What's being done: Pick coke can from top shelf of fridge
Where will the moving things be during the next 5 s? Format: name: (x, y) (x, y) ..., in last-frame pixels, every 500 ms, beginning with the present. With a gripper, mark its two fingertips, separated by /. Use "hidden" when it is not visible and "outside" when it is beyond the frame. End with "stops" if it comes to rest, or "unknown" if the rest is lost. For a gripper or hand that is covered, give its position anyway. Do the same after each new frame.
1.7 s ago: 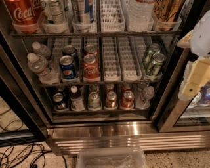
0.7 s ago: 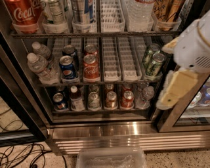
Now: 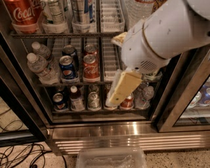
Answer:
robot gripper: (109, 105)/(112, 40) (107, 103)/(105, 36) (90, 100)/(91, 33) (67, 93)/(74, 29) (44, 84)/(57, 26) (26, 81)/(44, 27) (16, 86)/(40, 28) (5, 90)/(34, 29) (0, 86)/(33, 29) (0, 79)/(37, 29) (0, 72)/(41, 29)

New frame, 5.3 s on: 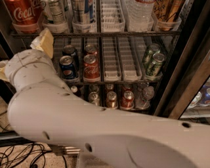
robot gripper: (0, 68)/(46, 29) (0, 61)/(60, 30) (0, 59)/(60, 30) (0, 52)/(50, 26) (0, 44)/(46, 21) (0, 35)/(44, 15) (0, 26)/(43, 11) (0, 22)/(39, 7) (0, 20)/(32, 7) (0, 18)/(32, 5) (0, 17)/(33, 4)

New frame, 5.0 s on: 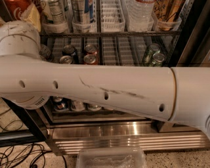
red Coca-Cola can: (23, 14) (23, 14) (23, 14) (22, 14) (21, 13) (20, 11) (19, 9) (18, 6) (18, 4) (30, 11) (42, 17)
red Coca-Cola can: (33, 8) (33, 8) (33, 8) (33, 8) (33, 8) (33, 8) (32, 8) (31, 10) (29, 11) (28, 12) (26, 13)
robot gripper: (0, 17)/(33, 4) (0, 15)/(35, 3) (1, 11)/(35, 1) (2, 11)/(34, 1) (4, 10)/(32, 1) (3, 10)/(31, 0) (3, 9)/(31, 0) (2, 8)/(30, 0) (0, 7)/(29, 0) (13, 12)/(41, 6) (26, 18)/(54, 11)

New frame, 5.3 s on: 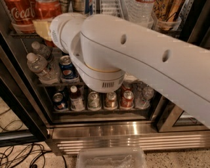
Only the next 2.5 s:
red Coca-Cola can: (50, 22) (50, 31) (50, 37) (55, 46) (67, 61) (75, 69)
robot gripper: (34, 22)/(62, 15) (34, 31)/(64, 23) (33, 38)/(64, 29) (36, 48)/(69, 39) (48, 63)/(82, 53) (54, 72)/(90, 61)

